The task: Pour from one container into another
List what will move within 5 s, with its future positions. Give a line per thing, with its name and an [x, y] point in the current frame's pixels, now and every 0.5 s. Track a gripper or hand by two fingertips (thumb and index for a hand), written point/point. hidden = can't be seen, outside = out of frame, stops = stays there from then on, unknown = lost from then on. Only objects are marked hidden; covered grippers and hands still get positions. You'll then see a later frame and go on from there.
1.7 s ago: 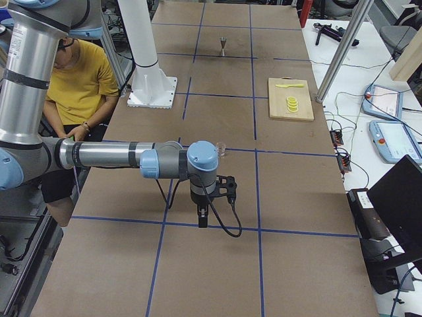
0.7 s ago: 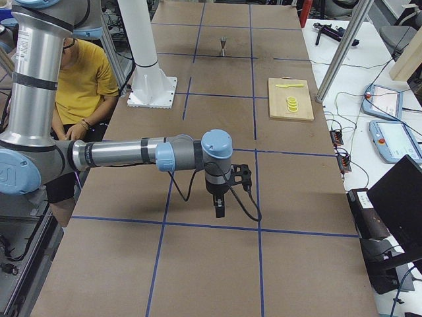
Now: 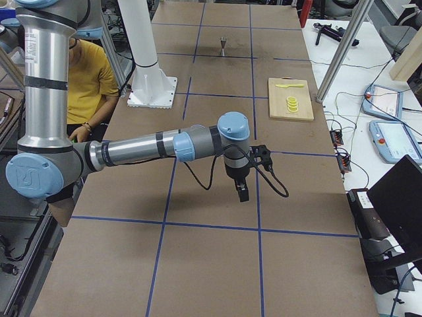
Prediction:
robot's left gripper: outside outside [252, 19]/[248, 25] [239, 33]/[237, 39] [233, 30]/[231, 37] [229, 33]/[227, 39] [226, 37]/[224, 43] [224, 42]/[222, 48] [224, 46]/[222, 53] [225, 49]/[223, 53] [225, 50]/[224, 53]

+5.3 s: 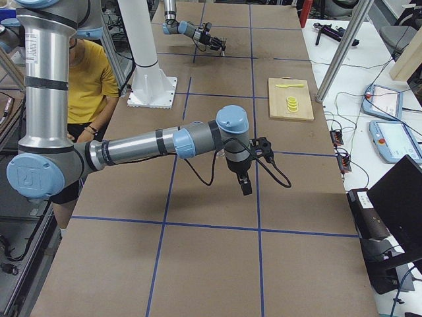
metal jigger: [223, 47] [223, 46] [224, 47] [225, 49] [226, 51] [228, 58] [229, 65] [230, 70] stops
robot's left gripper: [224, 50]/[224, 52] [224, 48]/[224, 50] [224, 47]/[223, 48] [225, 52]/[223, 53] [229, 56]/[226, 56] [229, 66]/[226, 67] [231, 75]/[227, 76] stops
robot's right gripper: [239, 174]/[246, 194] [239, 174]/[246, 194] [239, 174]/[246, 194] [240, 172]/[248, 192] [242, 171]/[249, 191] [242, 171]/[249, 191] [241, 169]/[249, 189] [238, 143]/[243, 161] [232, 137]/[233, 153] [229, 134]/[229, 150] [227, 134]/[226, 148]

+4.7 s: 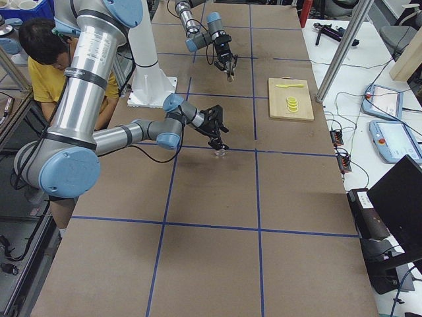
small clear glass cup: [220, 149] [220, 149] [220, 149] [220, 149] [220, 148] [221, 144] [221, 140] [223, 133] [228, 121] [232, 108] [232, 93]
robot's right gripper: [228, 133]/[228, 148] [226, 133]/[226, 147] [226, 135]/[225, 149] [224, 140]/[224, 154] [224, 145]/[223, 157] [225, 149]/[225, 157] [225, 149]/[225, 156] [226, 132]/[227, 138] [231, 121]/[233, 128] [236, 104]/[239, 109] [236, 86]/[240, 90]

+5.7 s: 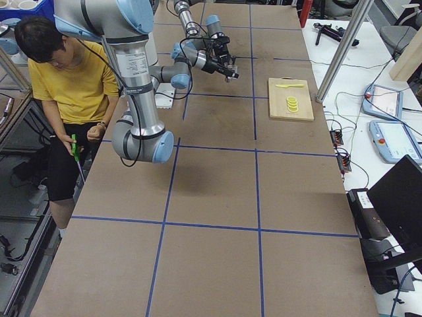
small clear glass cup: [233, 71] [232, 70] [232, 69] [232, 68] [233, 66] [232, 66] [231, 65] [231, 65] [230, 65] [230, 64] [230, 61]
hand (person's right) on the left: [76, 141]/[73, 155] [76, 141]/[73, 155] [76, 140]/[72, 155] [75, 141]/[71, 155] [73, 141]/[70, 155] [70, 140]/[66, 152] [68, 140]/[62, 150] [70, 142]/[64, 151] [72, 143]/[66, 152] [70, 143]/[68, 155] [68, 144]/[68, 156]
robot's right gripper: [235, 75]/[238, 77] [234, 76]/[237, 77] [233, 73]/[237, 74] [233, 72]/[237, 71] [235, 72]/[239, 69] [235, 71]/[239, 67] [234, 70]/[238, 66] [233, 70]/[238, 64] stops

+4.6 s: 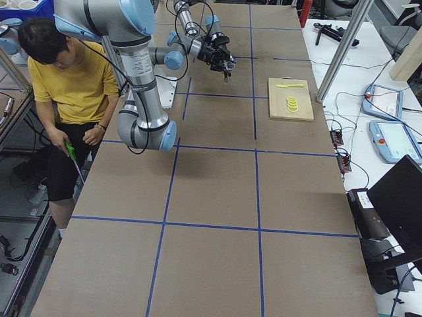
metal jigger: [227, 72] [227, 72] [226, 72] [226, 72] [226, 71] [228, 65] [230, 56] [232, 46] [230, 33] stops
small clear glass cup: [230, 64] [230, 60] [230, 56] [230, 54] [230, 54] [232, 55] [236, 57] [239, 59] stops
hand (person's left) on the right: [84, 138]/[86, 143] [81, 139]/[83, 144] [78, 140]/[80, 144] [76, 141]/[78, 146] [77, 143]/[78, 149] stops
robot's left gripper: [229, 79]/[226, 79] [229, 79]/[225, 79] [228, 79]/[225, 80] [228, 79]/[225, 79] [228, 78]/[225, 79] [230, 76]/[227, 77] [233, 65]/[230, 66] [234, 50]/[231, 51] [231, 39]/[229, 40] [236, 32]/[234, 33] [232, 34]/[230, 35]
robot's right gripper: [232, 70]/[236, 63] [232, 68]/[236, 62] [232, 63]/[236, 57] [231, 57]/[235, 53] [231, 57]/[235, 56] [237, 61]/[241, 60] [241, 64]/[244, 63] stops

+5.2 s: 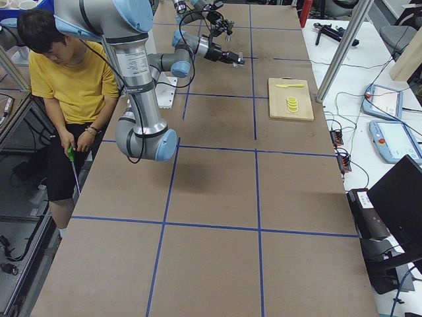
metal jigger: [229, 31] [225, 35] [223, 38] [223, 40] [222, 42] [222, 44] stops
hand (person's right) on the left: [74, 147]/[69, 156] [73, 147]/[67, 156] [73, 147]/[67, 156] [74, 146]/[69, 157] [75, 146]/[70, 157] [76, 145]/[72, 158] [76, 145]/[73, 158] [78, 144]/[75, 157] [74, 146]/[70, 158] [69, 149]/[63, 158] [65, 151]/[58, 158]
robot's left gripper: [230, 37]/[229, 38] [225, 40]/[224, 41] [224, 41]/[223, 43] [225, 44]/[224, 45] [224, 46]/[223, 48] [223, 48]/[222, 49] stops

